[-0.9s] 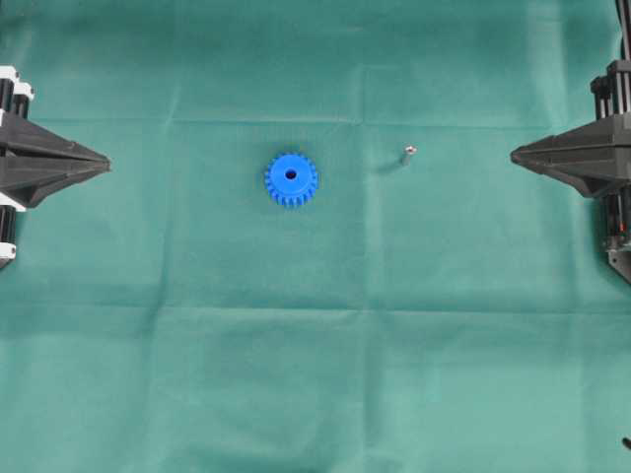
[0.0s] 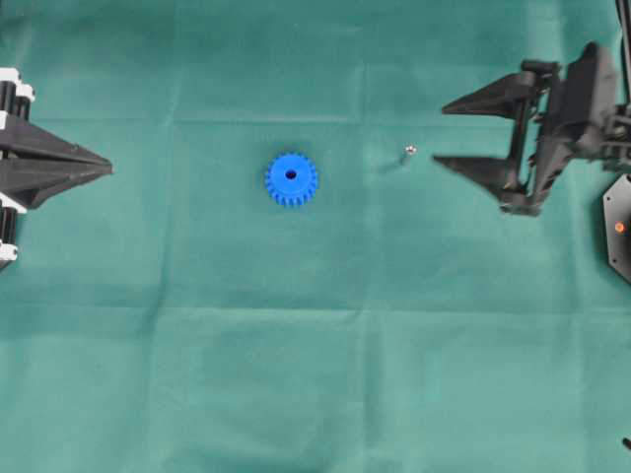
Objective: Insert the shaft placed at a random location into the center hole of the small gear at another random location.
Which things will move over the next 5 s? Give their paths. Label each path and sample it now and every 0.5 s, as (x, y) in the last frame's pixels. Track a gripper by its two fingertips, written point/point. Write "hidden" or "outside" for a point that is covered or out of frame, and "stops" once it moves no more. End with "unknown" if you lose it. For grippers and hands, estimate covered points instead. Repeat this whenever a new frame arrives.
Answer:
small metal shaft: (408, 156) (408, 156) (408, 156) (404, 151) (400, 142) (389, 135) (319, 149) (291, 158) stops
robot's right gripper: (427, 163)/(438, 102) (402, 168)/(415, 114) (396, 172)/(408, 122) (401, 150)/(403, 142) (394, 133)/(396, 124) (381, 131)/(383, 122) (310, 146)/(312, 137) (277, 155)/(278, 147) (277, 160)/(278, 152) (275, 159)/(276, 151) (278, 155)/(279, 147)

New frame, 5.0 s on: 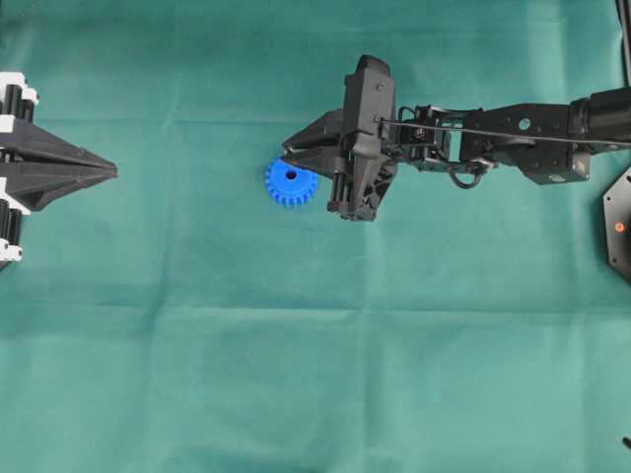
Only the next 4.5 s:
small metal shaft: (290, 159) (289, 165) (288, 169) (289, 174) stops
robot's right gripper: (278, 154)/(279, 146) (276, 164)/(277, 155) (277, 166)/(278, 157) (278, 172)/(279, 164) (277, 175)/(279, 161) (273, 189)/(280, 138) (287, 186)/(294, 134) (310, 188)/(317, 135) stops

